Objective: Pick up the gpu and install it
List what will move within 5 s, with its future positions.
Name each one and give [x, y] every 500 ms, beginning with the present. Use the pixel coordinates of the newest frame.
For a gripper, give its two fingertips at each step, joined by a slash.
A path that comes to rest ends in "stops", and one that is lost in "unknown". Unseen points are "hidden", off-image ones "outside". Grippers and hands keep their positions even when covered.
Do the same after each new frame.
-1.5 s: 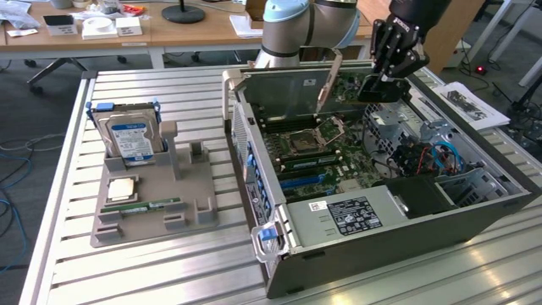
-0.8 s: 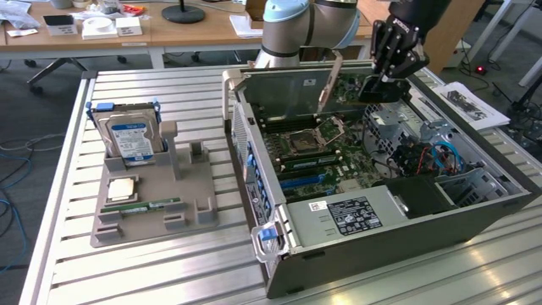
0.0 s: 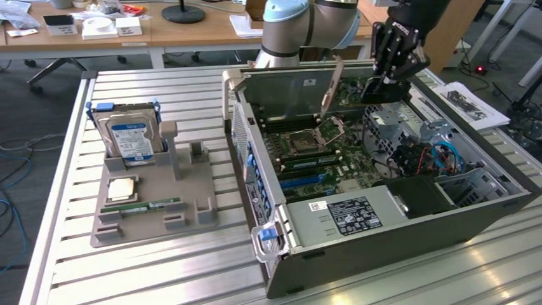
graphics card with metal bracket: [368, 91] [365, 91] [362, 91] [359, 92] [355, 92] [351, 93] [347, 93] [342, 93] [338, 94] [335, 94] [332, 95]
gripper: [375, 85]/[380, 91] [375, 86]/[379, 92] [372, 86]/[377, 92] [367, 87]/[372, 93] [362, 87]/[367, 93] [359, 88]/[363, 93] [354, 88]/[358, 94] [350, 88]/[354, 94] [346, 89]/[350, 95] [343, 89]/[347, 95] [339, 89]/[343, 95]

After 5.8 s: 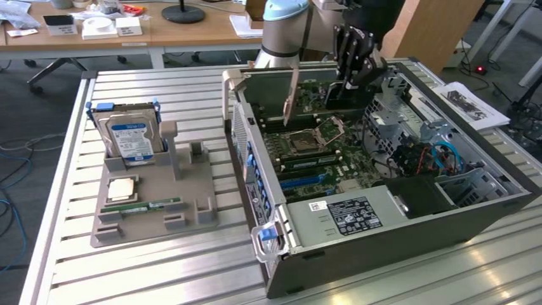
graphics card with metal bracket: [331, 96] [332, 98] [333, 99] [333, 101] [332, 102] [332, 104] [332, 105] [331, 106] [330, 109] [329, 113] [328, 116]
gripper: [339, 91]/[343, 97] [340, 93]/[344, 99] [341, 94]/[345, 100] [341, 95]/[345, 101] [341, 97]/[345, 103] [340, 99]/[344, 105] [340, 100]/[344, 106] [340, 100]/[344, 107] [338, 104]/[342, 110] [337, 108]/[341, 114] [336, 112]/[339, 118]

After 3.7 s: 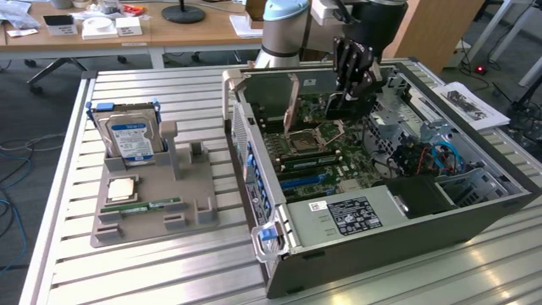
graphics card with metal bracket: [331, 107] [330, 110] [328, 114] [327, 118] [326, 121] [325, 124] [325, 125] [325, 127] [325, 129] stops
gripper: [339, 102]/[343, 108] [338, 106]/[342, 112] [336, 109]/[340, 116] [335, 113]/[339, 119] [334, 116]/[338, 122] [333, 118]/[337, 125] [333, 119]/[337, 125] [334, 121]/[338, 127] [335, 123]/[338, 129] stops

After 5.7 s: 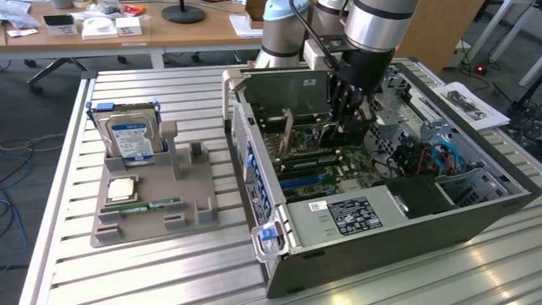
graphics card with metal bracket: [324, 137] [322, 140] [321, 143] [320, 145] [319, 146] [319, 146] [318, 147] [317, 148] [316, 149] stops
gripper: [333, 131]/[336, 138] [331, 134]/[335, 141] [330, 136]/[334, 143] [329, 138]/[333, 144] [329, 139]/[332, 146] [328, 140]/[332, 147] [328, 140]/[331, 147] [326, 141]/[329, 147] [325, 142]/[329, 148] stops

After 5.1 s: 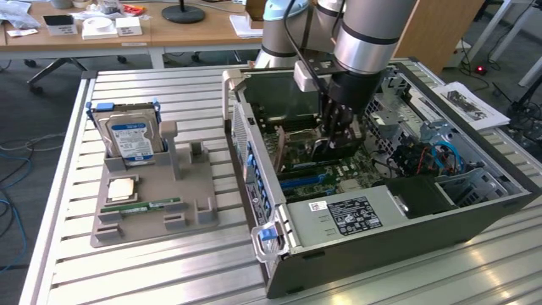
graphics card with metal bracket: [316, 153] [315, 155] [314, 157] [313, 159] [312, 161] [311, 163] [310, 164] stops
gripper: [325, 145]/[329, 152] [324, 148]/[328, 155] [323, 150]/[327, 157] [322, 151]/[326, 158] [321, 153]/[324, 160] [320, 155]/[323, 162] [319, 157]/[322, 164] stops

